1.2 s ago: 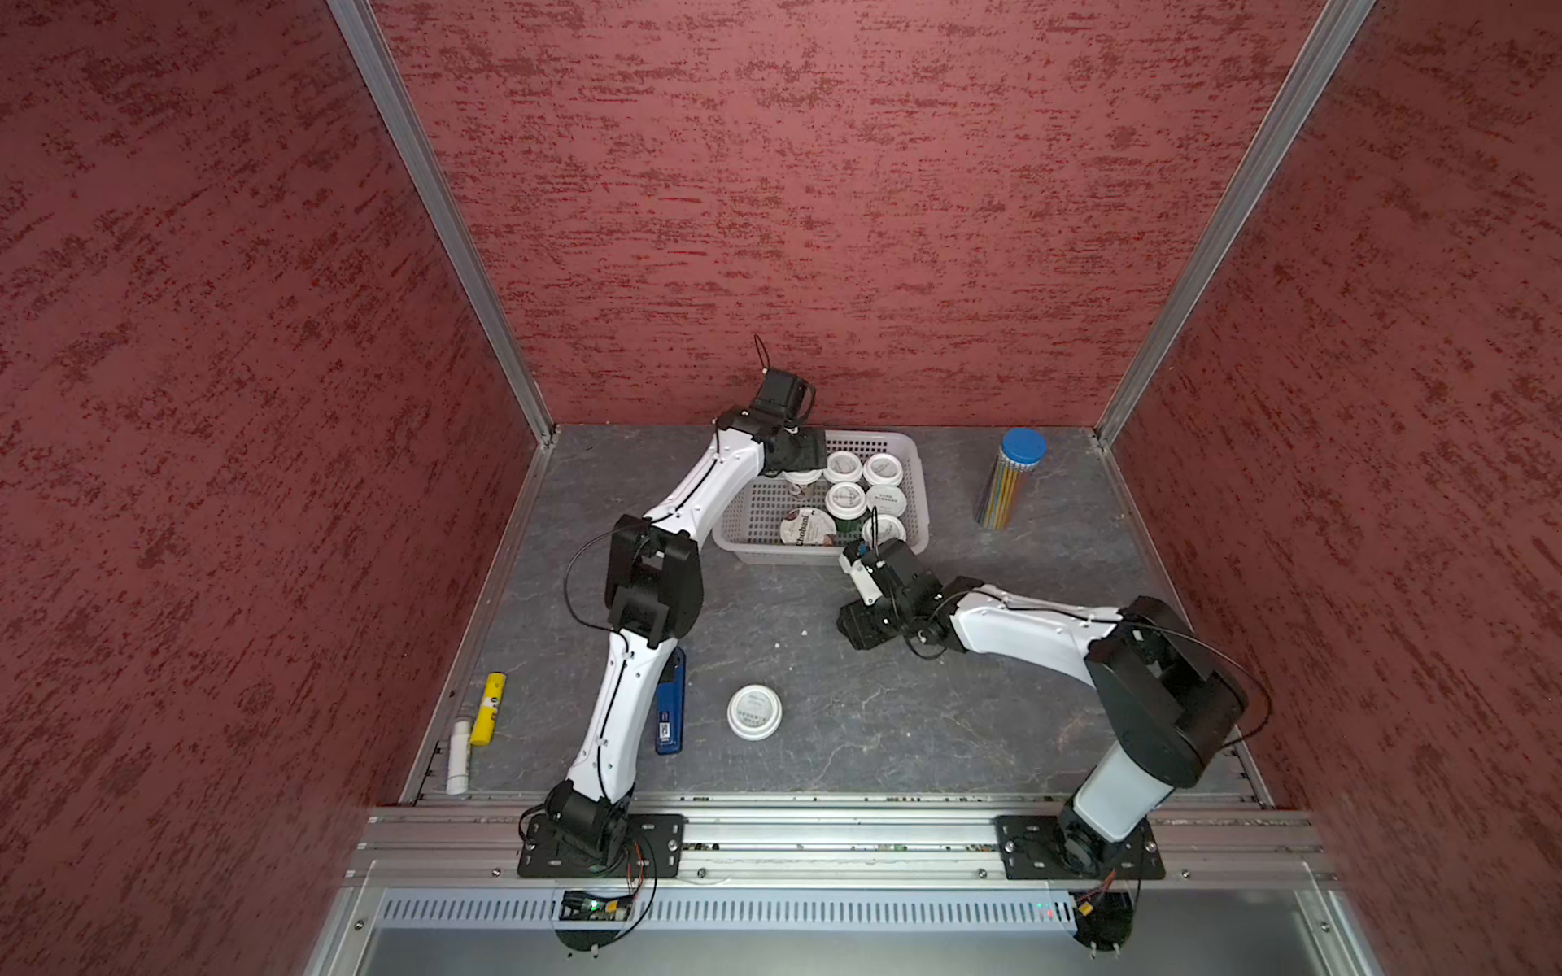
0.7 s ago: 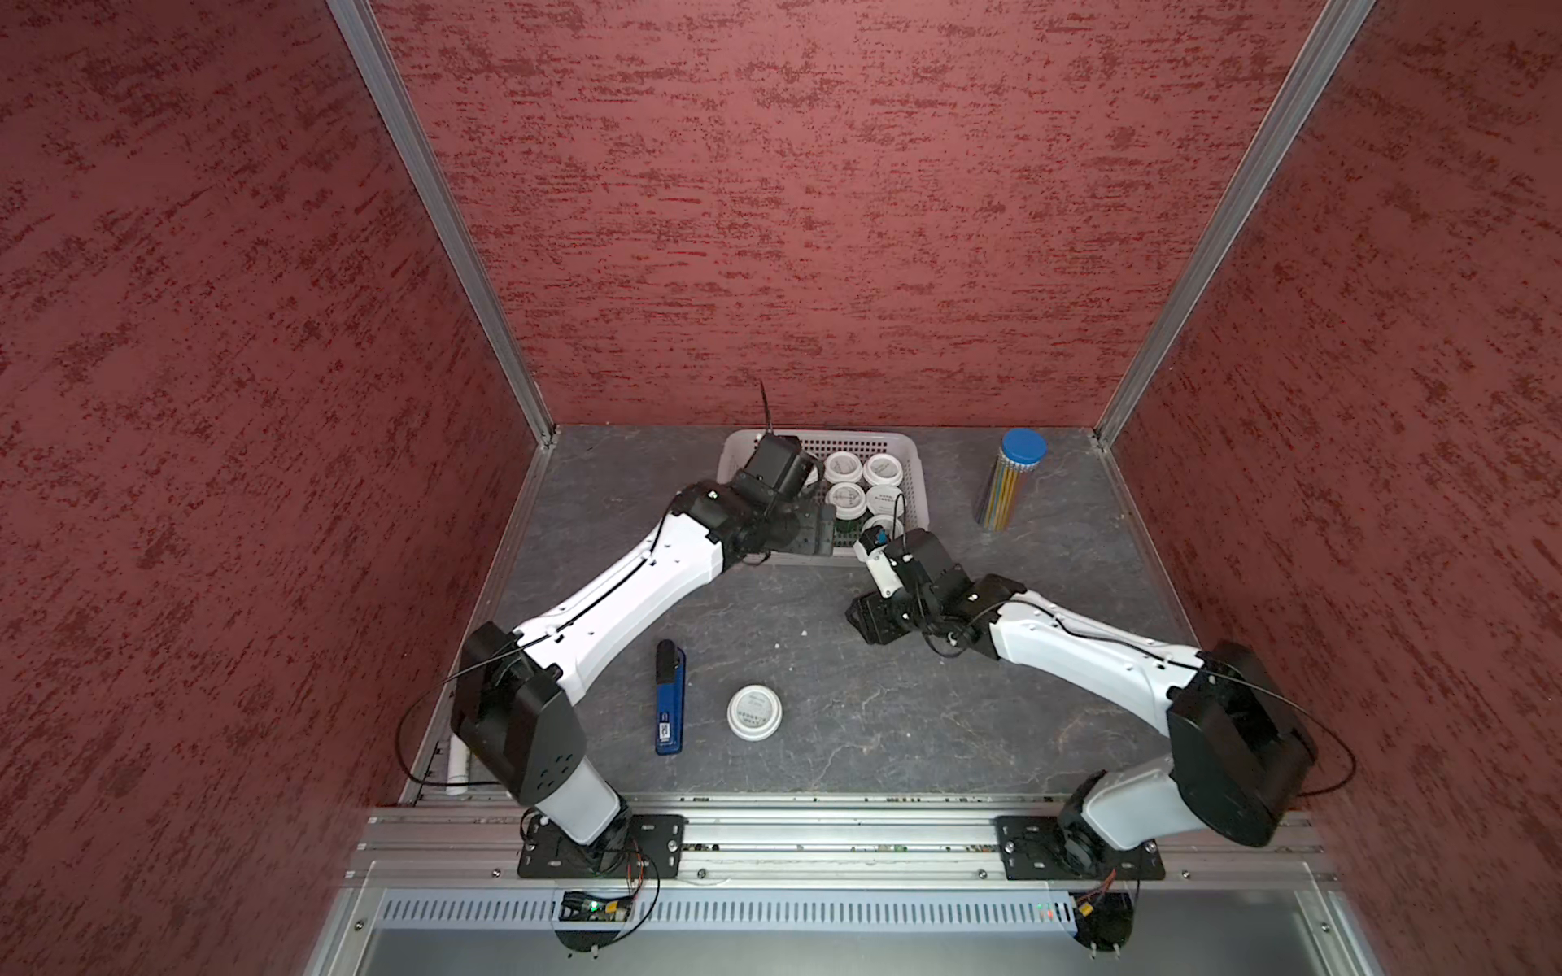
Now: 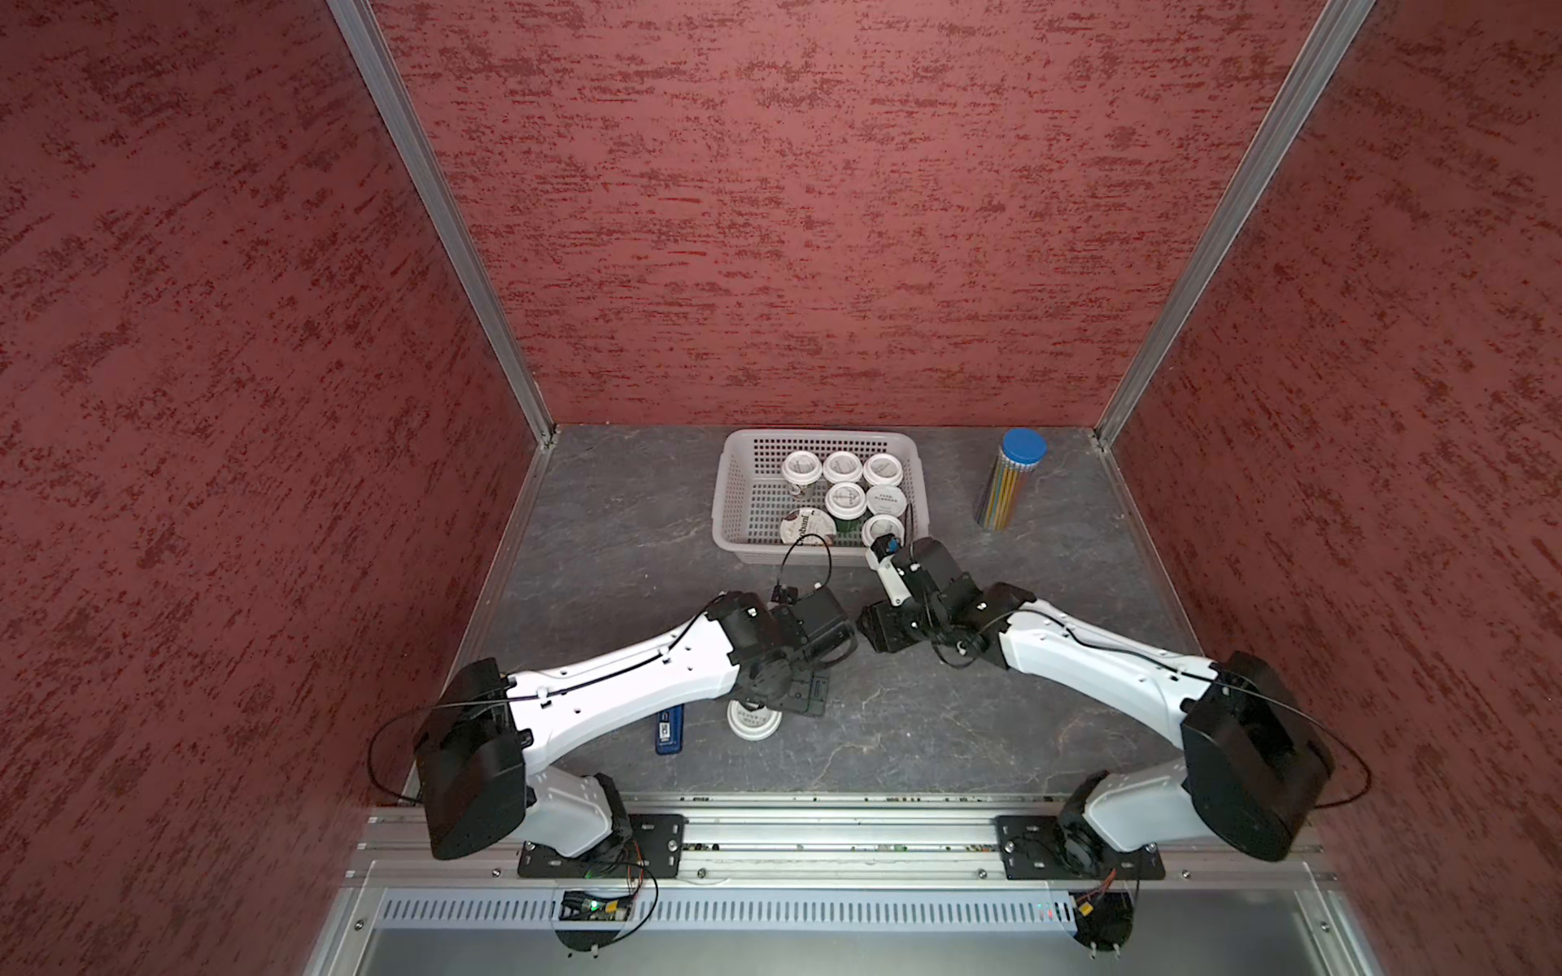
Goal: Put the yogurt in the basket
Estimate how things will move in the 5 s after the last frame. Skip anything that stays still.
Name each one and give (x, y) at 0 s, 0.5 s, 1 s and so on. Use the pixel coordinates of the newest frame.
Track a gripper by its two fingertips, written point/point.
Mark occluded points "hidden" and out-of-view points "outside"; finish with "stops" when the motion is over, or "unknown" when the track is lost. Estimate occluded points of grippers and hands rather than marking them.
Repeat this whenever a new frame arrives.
white yogurt cup: (754, 712) (754, 712) (754, 712) (754, 712) (753, 711) (750, 681) (757, 560) (772, 465) stops
robot's left gripper: (742, 685)/(809, 697) (729, 701)/(785, 702) (727, 706)/(783, 706) (727, 713)/(781, 713) (731, 716)/(779, 715) (729, 694)/(774, 691) (734, 558)/(775, 553) (757, 459)/(792, 454) (743, 464)/(777, 459) stops

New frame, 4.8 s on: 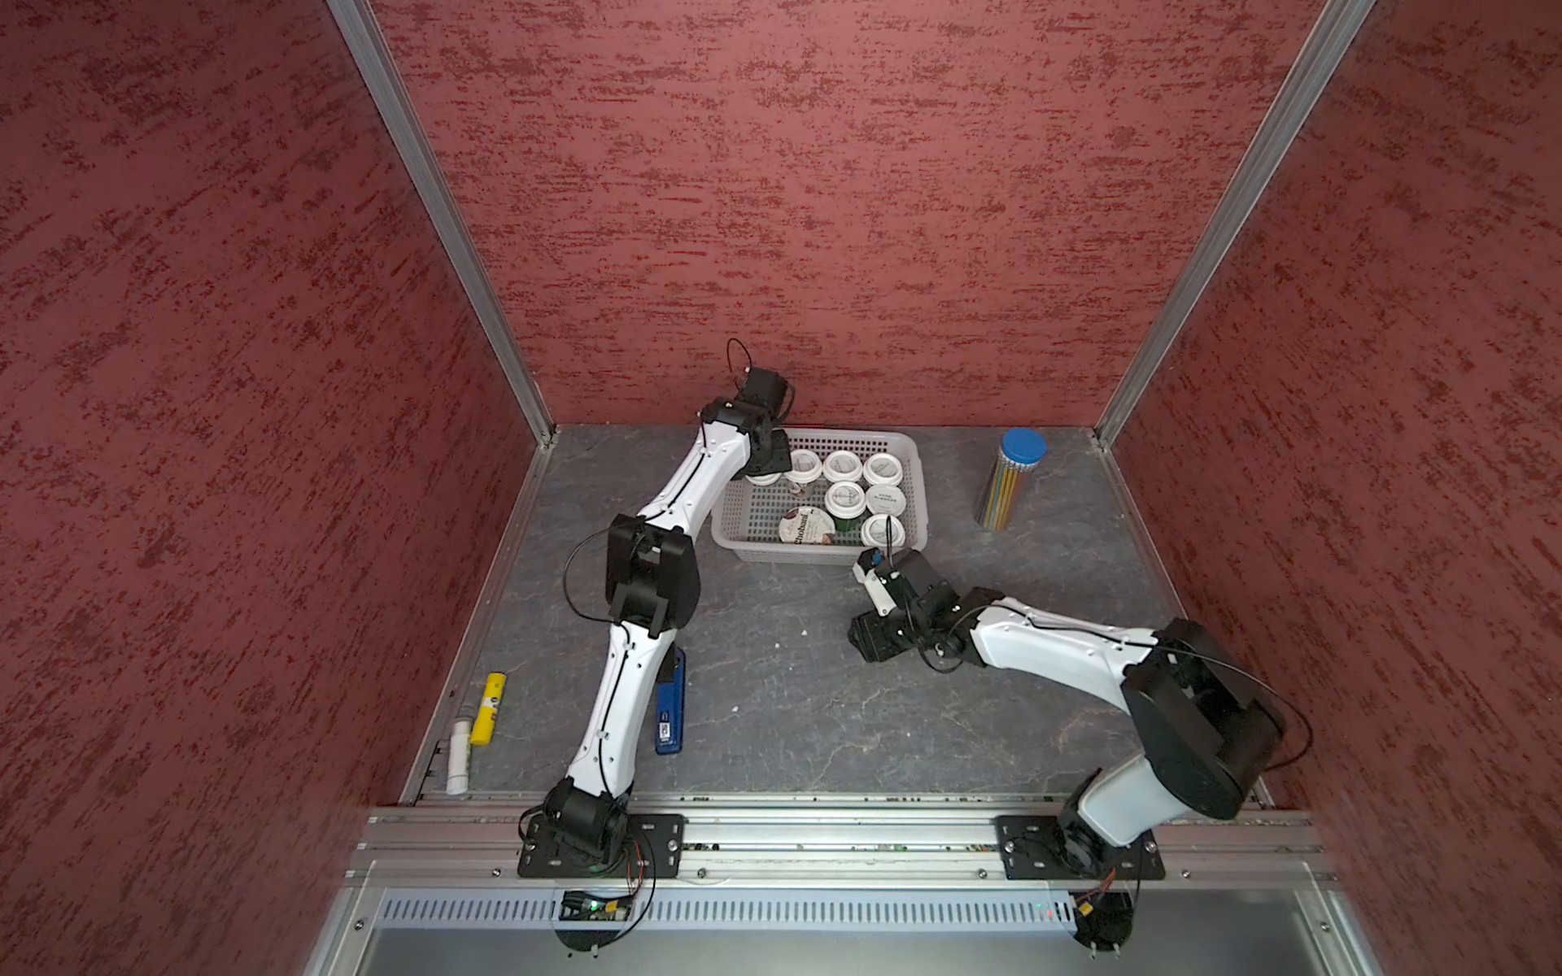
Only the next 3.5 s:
robot's left gripper: (747, 467)/(779, 462) (744, 468)/(781, 462) (738, 463)/(789, 455) (687, 422)/(754, 425) (604, 580)/(662, 570) (609, 557)/(665, 551) stops
robot's right gripper: (849, 638)/(879, 625) (850, 639)/(880, 625) (852, 638)/(883, 622) (891, 544)/(948, 517) (995, 566)/(1058, 567) (1015, 525)/(1077, 534) (1007, 537)/(1066, 544) (1006, 537)/(1065, 544)

